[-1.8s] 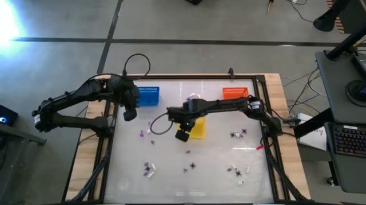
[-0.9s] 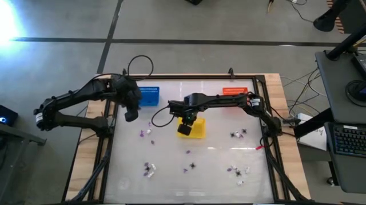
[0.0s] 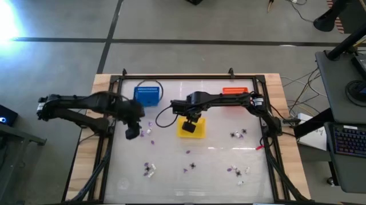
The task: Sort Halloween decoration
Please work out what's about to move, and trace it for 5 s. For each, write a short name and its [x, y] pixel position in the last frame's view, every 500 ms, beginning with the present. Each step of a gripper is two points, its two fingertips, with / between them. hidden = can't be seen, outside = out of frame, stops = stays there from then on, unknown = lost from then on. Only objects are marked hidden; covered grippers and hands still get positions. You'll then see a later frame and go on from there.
robot's left gripper: [140, 122]/[141, 128] [139, 126]/[140, 132] [139, 131]/[142, 136] [144, 129]/[147, 133] [147, 129]/[151, 133] [148, 130]/[149, 132] [152, 132]/[152, 132] [161, 128]/[161, 128] [171, 117]/[171, 117] [179, 117]/[179, 118] [184, 122]/[184, 122]
robot's right gripper: [193, 117]/[193, 117] [196, 121]/[196, 120] [196, 122]/[198, 118] [190, 119]/[193, 114] [189, 118]/[192, 113] [193, 118]/[195, 114] [194, 116]/[197, 111] [200, 103]/[204, 100] [199, 105]/[203, 101] [199, 101]/[203, 98] [203, 97]/[207, 93]

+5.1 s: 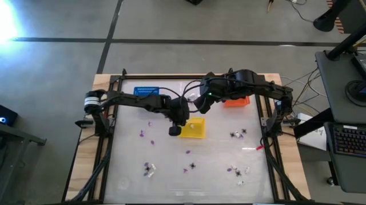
robot's left gripper: [184, 124]/[184, 124] [183, 125]/[183, 126] [184, 123]/[183, 128] [172, 116]/[172, 121] [160, 113]/[160, 118] [152, 111]/[152, 117] [149, 112]/[149, 118] [145, 112]/[145, 117] stops
robot's right gripper: [203, 96]/[208, 93] [205, 95]/[209, 91] [205, 95]/[209, 91] [205, 98]/[208, 94] [207, 112]/[211, 108] [217, 125]/[222, 122] [225, 136]/[230, 133] [223, 136]/[228, 134] [228, 137]/[233, 135] [231, 137]/[235, 135] [231, 136]/[235, 134]

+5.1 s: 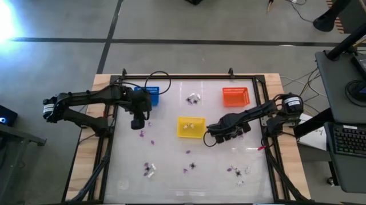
robot's left gripper: [145, 112]/[145, 117] [145, 112]/[145, 118] [145, 112]/[145, 118] [143, 112]/[143, 117] [142, 111]/[142, 116] [140, 108]/[141, 112] [137, 106]/[138, 110] [136, 104]/[137, 108] [133, 101]/[134, 105] stops
robot's right gripper: [231, 135]/[235, 134] [232, 137]/[237, 135] [234, 137]/[234, 136] [228, 130]/[228, 130] [215, 119]/[215, 119] [202, 109]/[202, 109] [185, 101]/[186, 101] [173, 99]/[173, 99] [161, 96]/[162, 96] [154, 96]/[155, 96] [151, 92]/[151, 92]

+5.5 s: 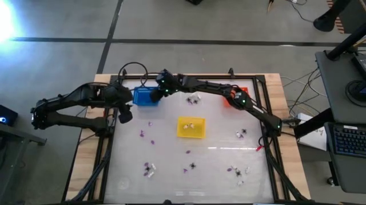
small purple decoration: [153, 142] [153, 142] [153, 142] [153, 142] [153, 142] [153, 142] [153, 142] [153, 142] [153, 142] [161, 128] [168, 116]
robot's left gripper: [130, 101]/[132, 105] [130, 107]/[132, 112] [137, 123]/[138, 128] [139, 131]/[139, 137] [146, 135]/[145, 141] [152, 140]/[151, 146] [153, 141]/[152, 145] [153, 140]/[153, 141] [153, 141]/[153, 141] [161, 130]/[161, 130] [169, 111]/[169, 111]
robot's right gripper: [154, 94]/[156, 92] [171, 99]/[174, 96] [185, 87]/[188, 84] [190, 87]/[193, 84] [189, 90]/[192, 87] [189, 92]/[192, 89] [190, 93]/[193, 90] [190, 93]/[193, 90] [191, 93]/[194, 90] [196, 98]/[199, 95] [192, 107]/[193, 102]

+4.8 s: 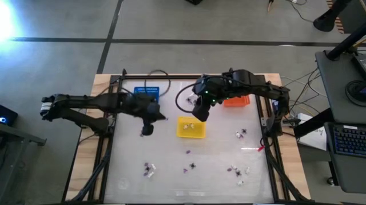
small purple decoration: [166, 119] [170, 113] [174, 106] [175, 105] [175, 105] [175, 105] [175, 105] [176, 105] [177, 105] hidden hidden
robot's left gripper: [166, 118]/[166, 118] [173, 107]/[173, 107] [174, 104]/[174, 104] stops
robot's right gripper: [195, 105]/[198, 101] [186, 109]/[187, 104] [178, 110]/[179, 105] [176, 108]/[177, 103] [177, 105]/[178, 100] [176, 106]/[177, 101] [176, 107]/[178, 102] [176, 105]/[177, 101] [177, 104]/[177, 102] [177, 104]/[178, 101] [177, 101]/[177, 101]

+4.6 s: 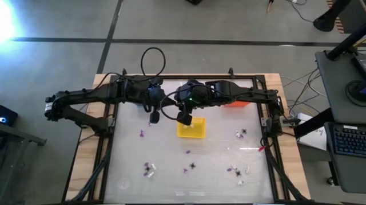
robot's left gripper: [176, 103]/[176, 103] [176, 103]/[176, 103] [175, 102]/[175, 103] [173, 100]/[173, 103] [165, 99]/[165, 103] [157, 97]/[157, 101] [152, 97]/[152, 101] stops
robot's right gripper: [177, 104]/[178, 100] [177, 101]/[177, 100] [178, 100]/[178, 100] [181, 97]/[181, 97] [197, 88]/[197, 88] [211, 81]/[211, 81] [221, 84]/[221, 84] [230, 91]/[230, 91] [231, 97]/[231, 97] [230, 96]/[230, 96] [230, 95]/[233, 93]

